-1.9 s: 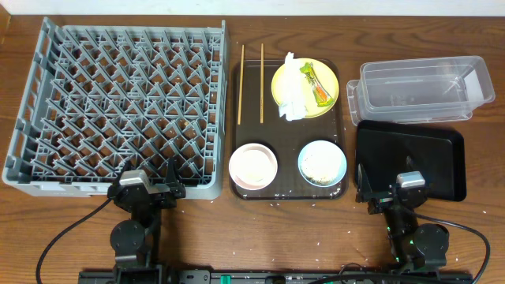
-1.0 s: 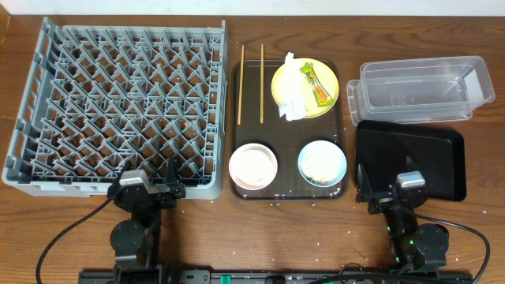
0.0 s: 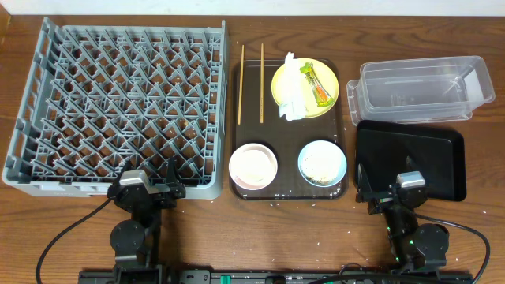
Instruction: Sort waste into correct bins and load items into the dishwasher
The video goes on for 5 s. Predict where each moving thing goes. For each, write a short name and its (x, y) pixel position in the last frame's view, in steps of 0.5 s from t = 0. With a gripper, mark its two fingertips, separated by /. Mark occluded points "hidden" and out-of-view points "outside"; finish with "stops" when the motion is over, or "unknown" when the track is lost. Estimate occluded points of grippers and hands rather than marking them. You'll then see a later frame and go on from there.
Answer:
white crumpled napkin: (293, 88) (293, 88) (293, 88) (293, 88) (293, 88) (293, 88) (293, 88) (293, 88) (293, 88) (344, 47) (401, 102)
green and orange snack wrapper: (316, 84) (316, 84) (316, 84) (316, 84) (316, 84) (316, 84) (316, 84) (316, 84) hidden (304, 89) (304, 89)
robot's left gripper: (130, 165)/(170, 159) (130, 165)/(170, 159) (130, 165)/(170, 159) (130, 165)/(170, 159) (130, 165)/(170, 159) (137, 160)/(177, 158) (140, 144)/(181, 141) (157, 129)/(195, 128) stops
robot's right gripper: (360, 164)/(404, 158) (360, 164)/(404, 158) (360, 164)/(404, 158) (360, 164)/(404, 158) (362, 164)/(406, 158) (358, 163)/(400, 155) (354, 133)/(394, 126) (306, 92)/(335, 93) (290, 94)/(306, 95) (341, 59)/(341, 59) (411, 87)/(417, 96)

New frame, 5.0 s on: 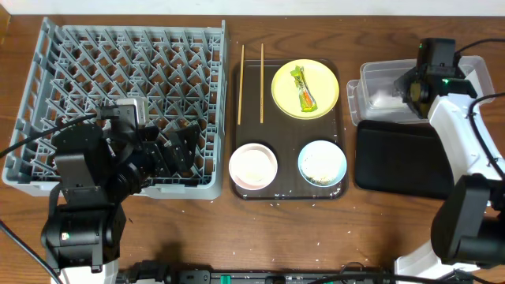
green and orange snack wrapper: (304, 89) (304, 89) (304, 89) (378, 86) (396, 92) (398, 88) (398, 88) (398, 88) (398, 88) (398, 88) hidden
white cup: (253, 165) (253, 165) (253, 165) (253, 165) (253, 165) (253, 165) (264, 144) (275, 123) (264, 127) (256, 133) (229, 129)
robot's left gripper: (159, 129)/(197, 128) (159, 129)/(197, 128) (159, 129)/(197, 128) (159, 129)/(197, 128) (159, 129)/(197, 128) (157, 132)/(195, 130) (155, 140)/(193, 136) (161, 125)/(197, 123) (226, 122)/(241, 129) (255, 129)/(264, 140) (237, 131)/(250, 136)
robot's right gripper: (411, 87)/(417, 96) (299, 73)/(317, 71) (308, 96)/(308, 96) (382, 72)/(382, 72) (401, 79)/(424, 101) (296, 114)/(313, 111) (265, 157)/(272, 154) (291, 111)/(291, 111) (276, 106)/(276, 106) (256, 122)/(256, 122) (276, 103)/(286, 91)

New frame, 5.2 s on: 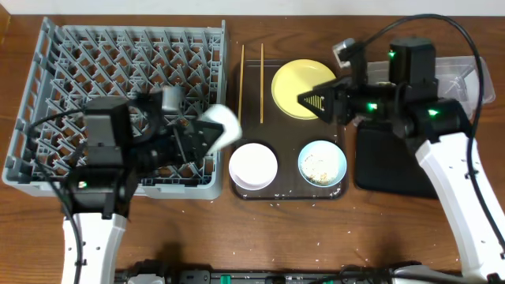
white cup: (219, 128) (153, 148) (142, 161) (147, 167) stops
light blue bowl: (322, 163) (322, 163) (322, 163) (322, 163) (323, 163) (324, 161) (325, 160) (369, 145) (396, 144) (401, 141) (403, 140)
rice and food scraps: (320, 167) (320, 167) (320, 167) (320, 167) (321, 167) (323, 165) (324, 164) (371, 156) (399, 167) stops
robot's left gripper: (197, 134)/(216, 129) (125, 149)/(150, 133) (130, 166)/(153, 148) (128, 178)/(156, 154) (146, 153)/(179, 135) (147, 149)/(183, 139) stops
robot's right gripper: (300, 100)/(314, 94) (298, 119)/(318, 113) (300, 119)/(321, 112) (300, 119)/(322, 112) (299, 142)/(318, 139) (297, 170)/(297, 170) (301, 159)/(301, 159) (358, 133)/(358, 133) (389, 136)/(389, 136) (394, 136)/(394, 136) (397, 134)/(397, 134)

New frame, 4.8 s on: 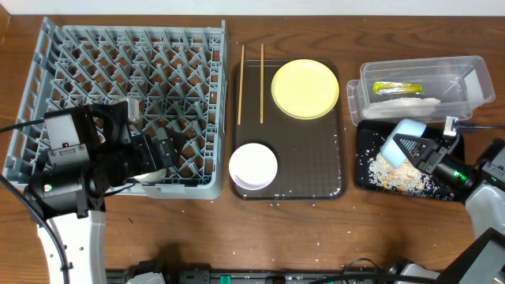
light blue bowl: (403, 141) (403, 139) (396, 139) (372, 144) (324, 152) (309, 154) stops
wooden chopstick: (262, 83) (262, 83) (262, 83) (262, 83) (262, 83) (262, 83) (262, 83) (265, 83) (269, 84) (248, 91) (228, 98)
robot's left gripper: (147, 149)/(183, 139) (147, 149)/(183, 139) (147, 149)/(183, 139) (148, 150)/(183, 140) (151, 148)/(183, 140) (201, 104)/(237, 110) (249, 85)/(269, 89) (257, 106)/(268, 108) (262, 105)/(264, 105) (218, 80)/(219, 81) (202, 109)/(205, 109)
robot's right gripper: (396, 136)/(396, 136) (397, 132)/(397, 132) (393, 133)/(393, 133) (345, 137)/(345, 137) (291, 165)/(307, 161) (328, 113)/(357, 113) (344, 116)/(379, 121) (389, 115)/(428, 134) (413, 120)/(450, 145) stops

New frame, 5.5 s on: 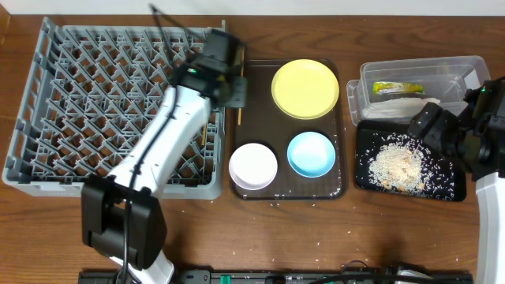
light blue bowl: (311, 154) (311, 154) (311, 154) (311, 154) (311, 154) (311, 154) (311, 154) (312, 156) (276, 125) (164, 103) (142, 98)
wooden chopstick: (241, 84) (247, 85) (254, 86) (249, 71) (214, 89) hidden (208, 99) (208, 99) (208, 99) hidden hidden
robot's left gripper: (223, 90)/(239, 92) (238, 96)/(251, 98) (253, 101)/(258, 102) (250, 96)/(252, 96) (200, 105)/(202, 105) (200, 117)/(214, 117) (275, 121)/(295, 129) (294, 149)/(298, 151) (262, 115)/(263, 116) (133, 91)/(134, 91) (142, 91)/(143, 91)

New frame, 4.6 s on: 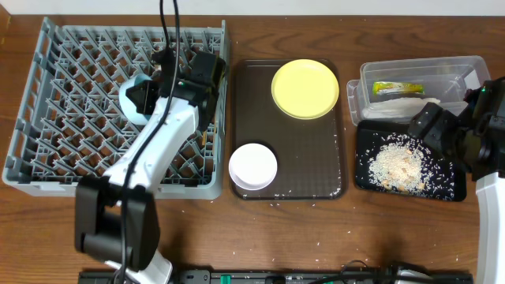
light blue bowl: (138, 99) (143, 97) (147, 101) (150, 105) (150, 107) (155, 100) (155, 103) hidden (162, 113) (166, 114) (152, 113)
robot's left gripper: (129, 93)/(130, 93) (140, 90)/(141, 90) (140, 95)/(141, 95) (139, 95)/(140, 96) (142, 100)/(143, 100) (144, 105)/(146, 106) (144, 110)/(146, 110) (130, 104)/(132, 104) (120, 123)/(134, 113) (148, 127)/(149, 127) (116, 116)/(117, 115)

